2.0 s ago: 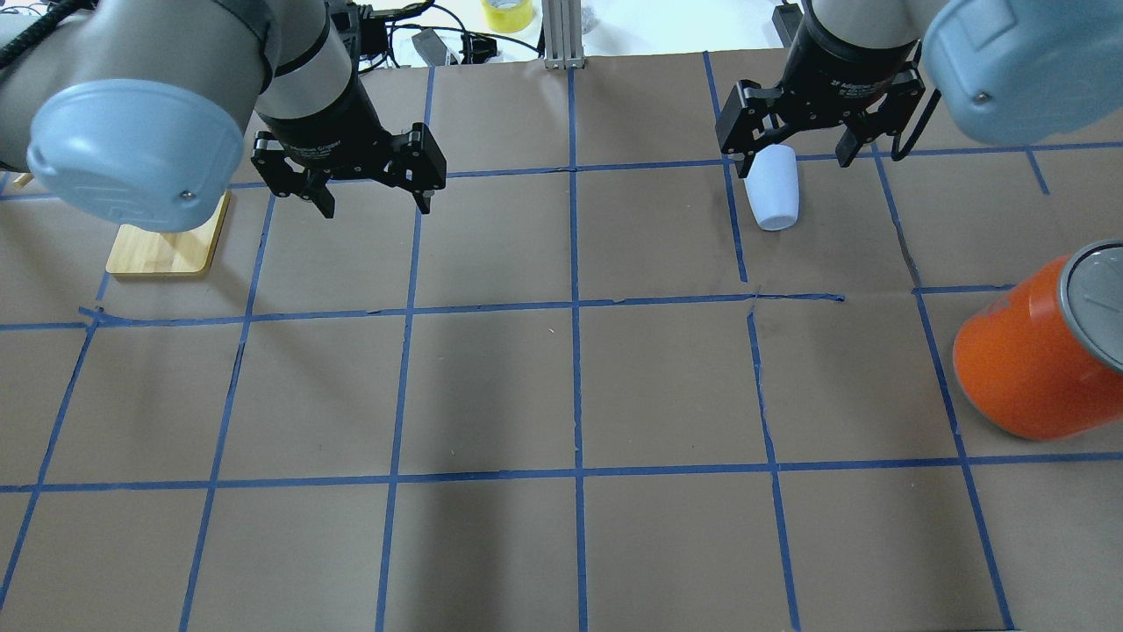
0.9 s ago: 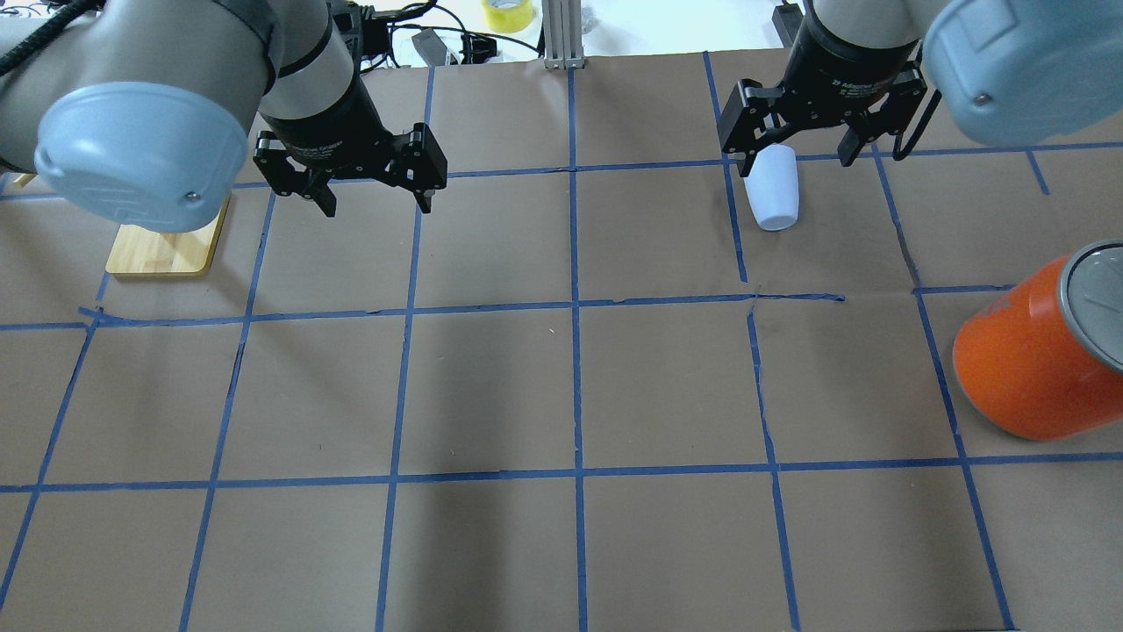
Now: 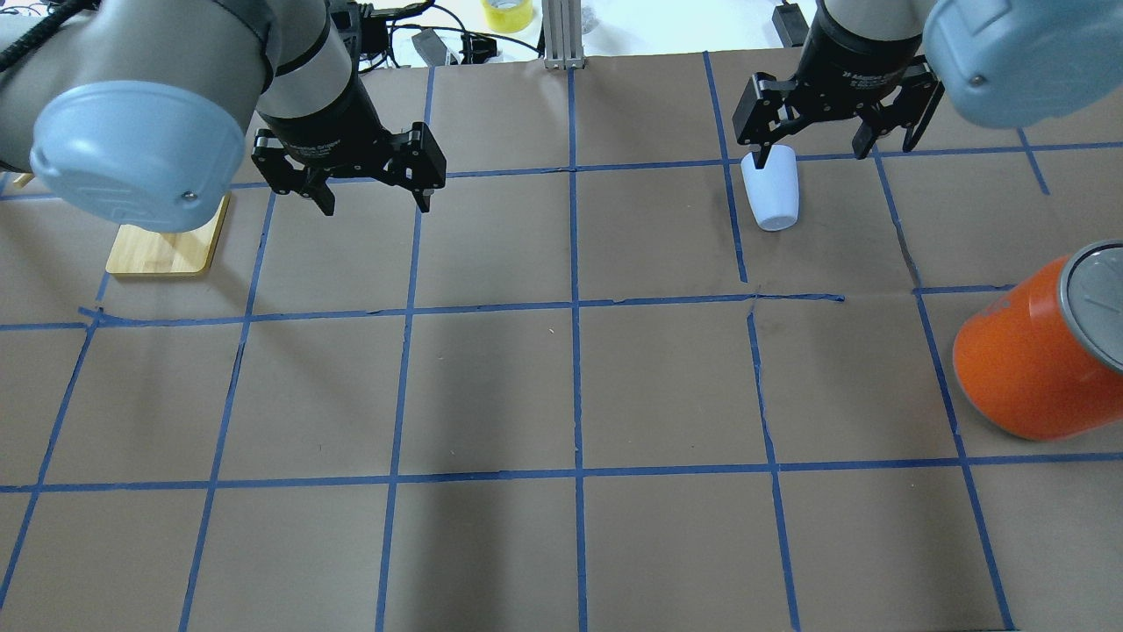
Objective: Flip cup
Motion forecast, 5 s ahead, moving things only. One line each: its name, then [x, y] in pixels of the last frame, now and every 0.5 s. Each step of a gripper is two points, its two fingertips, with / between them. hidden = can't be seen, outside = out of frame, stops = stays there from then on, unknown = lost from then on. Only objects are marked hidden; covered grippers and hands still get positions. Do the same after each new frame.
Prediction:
robot's right gripper: [798, 113]/[887, 111] [802, 86]/[878, 85] [793, 111]/[858, 112] [771, 131]/[833, 131] [760, 144]/[820, 144] [748, 159]/[807, 158] [746, 170]/[804, 168] [745, 175]/[802, 173] [750, 182]/[793, 181] [763, 180]/[782, 180] [760, 170]/[776, 169]

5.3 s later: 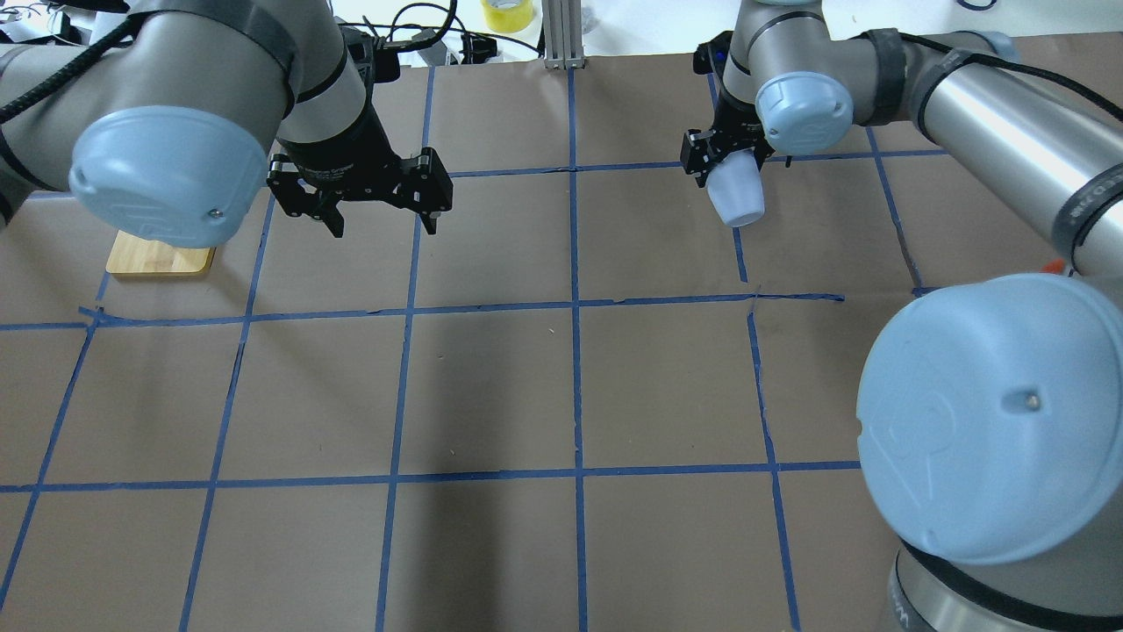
pale blue cup: [733, 186] [669, 202] [641, 220] [614, 223] [586, 226] hidden hidden hidden hidden hidden hidden
robot's right gripper: [720, 179]/[735, 175] [641, 200]/[654, 191] [622, 222]/[632, 211] [608, 218]/[616, 205] [568, 232]/[572, 217] [550, 246]/[551, 232] [544, 252]/[545, 237] [537, 257]/[538, 242] [527, 272]/[527, 257] [499, 298]/[503, 249] [502, 295]/[507, 241]

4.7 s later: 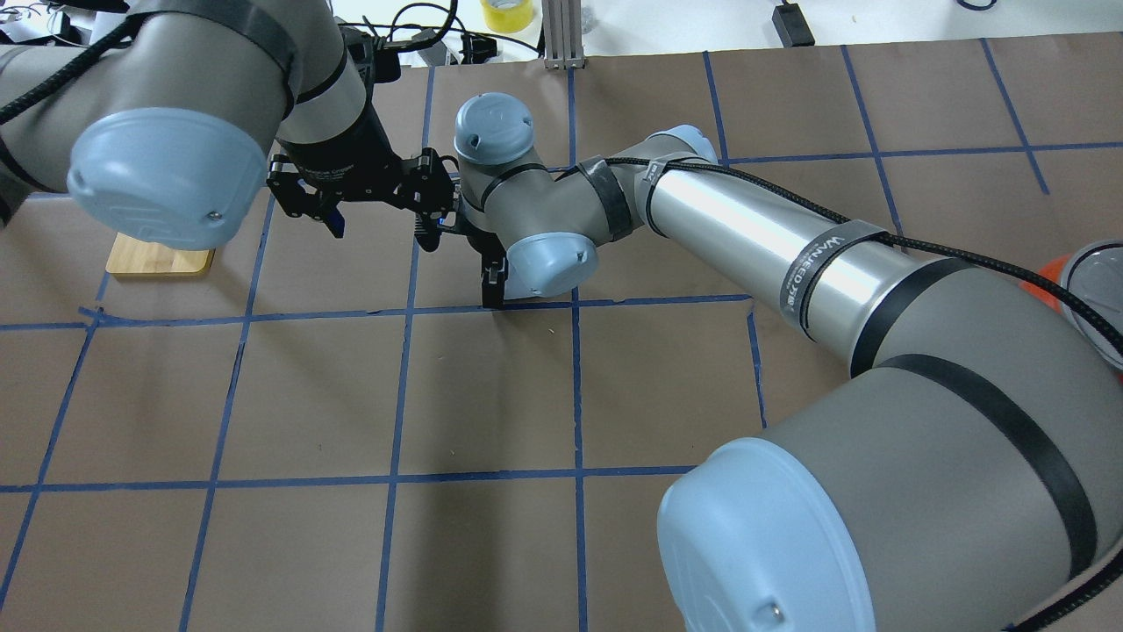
robot's left gripper: [346, 231]/[430, 227] [346, 231]/[430, 227] [346, 231]/[430, 227] [345, 231]/[430, 227] [346, 231]/[430, 227] [352, 234]/[436, 231] [364, 220]/[447, 220] [382, 205]/[451, 204] [436, 212]/[486, 202] [452, 221]/[491, 208] [468, 244]/[503, 230]
robot's right gripper: [498, 299]/[503, 246] [511, 282]/[517, 229] [528, 264]/[538, 209] [586, 208]/[610, 154] [649, 141]/[706, 101] [728, 157]/[798, 124] [716, 126]/[794, 102] [716, 116]/[798, 97] [717, 121]/[798, 102] stops

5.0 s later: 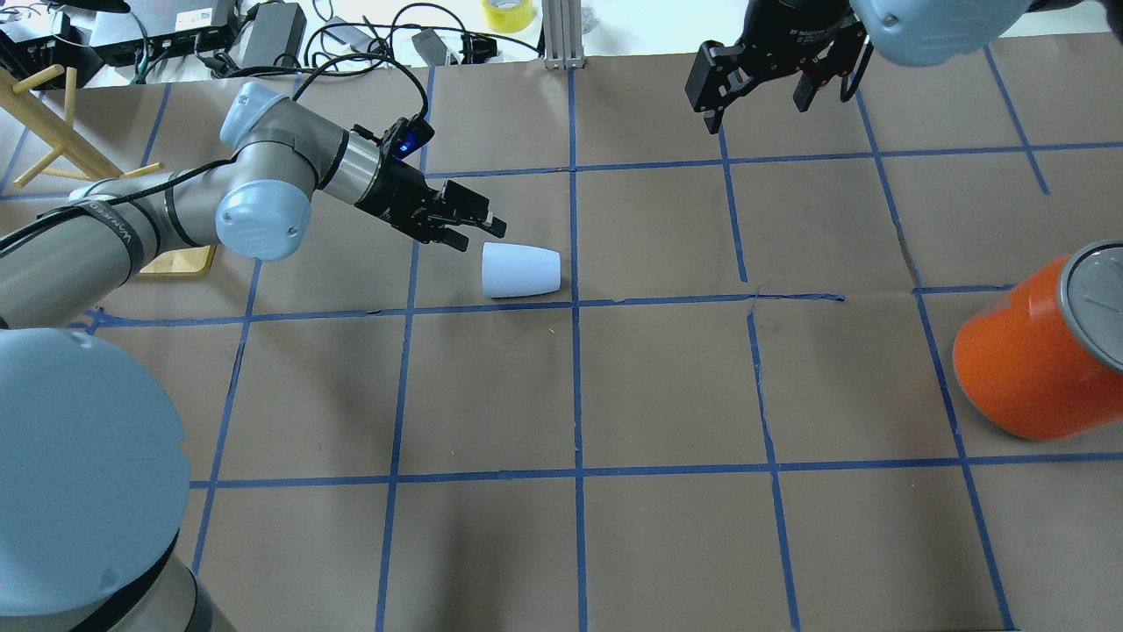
pale blue cup: [521, 270] [521, 270] [521, 270] [524, 270] [521, 269] [515, 252] [470, 217] [373, 174] [336, 181] [312, 200] [316, 211]
robot's left gripper: [468, 244]/[504, 231] [477, 256]/[512, 238] [490, 263]/[520, 243] [501, 269]/[521, 255] [512, 264]/[517, 260] [517, 245]/[519, 244] [486, 203]/[488, 201] [397, 167]/[401, 167] [353, 185]/[356, 185] [329, 200]/[332, 200] [337, 208]/[340, 209]

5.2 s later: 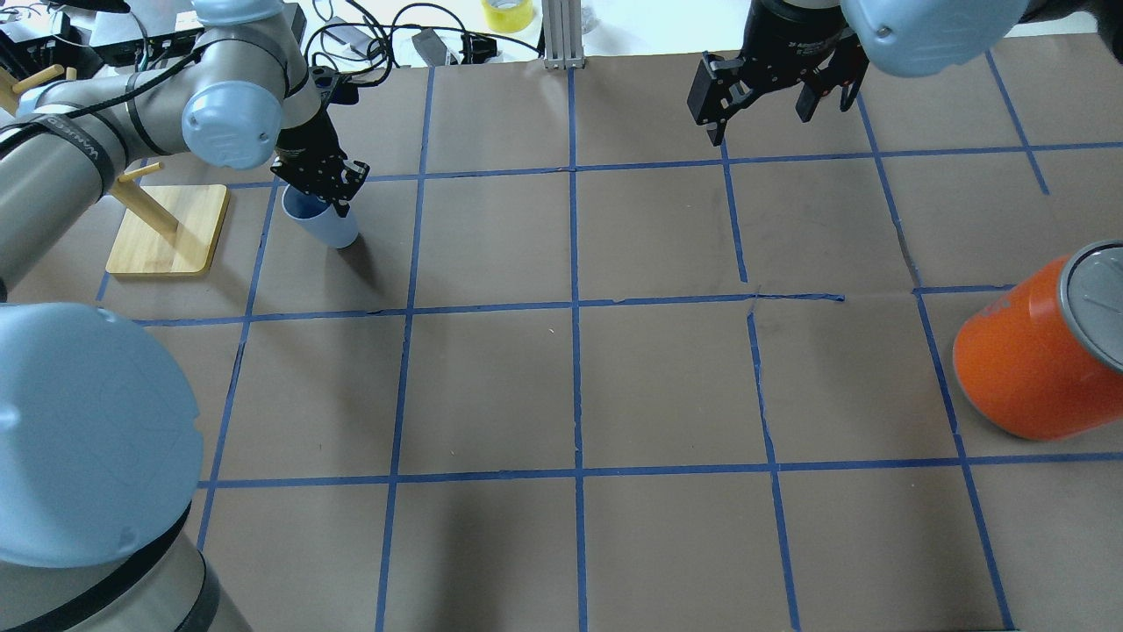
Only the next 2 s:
robot's left gripper: [339, 210]/[342, 210] [335, 211]/[351, 214] [307, 184]/[354, 190] [292, 153]/[359, 160] [279, 168]/[366, 169]

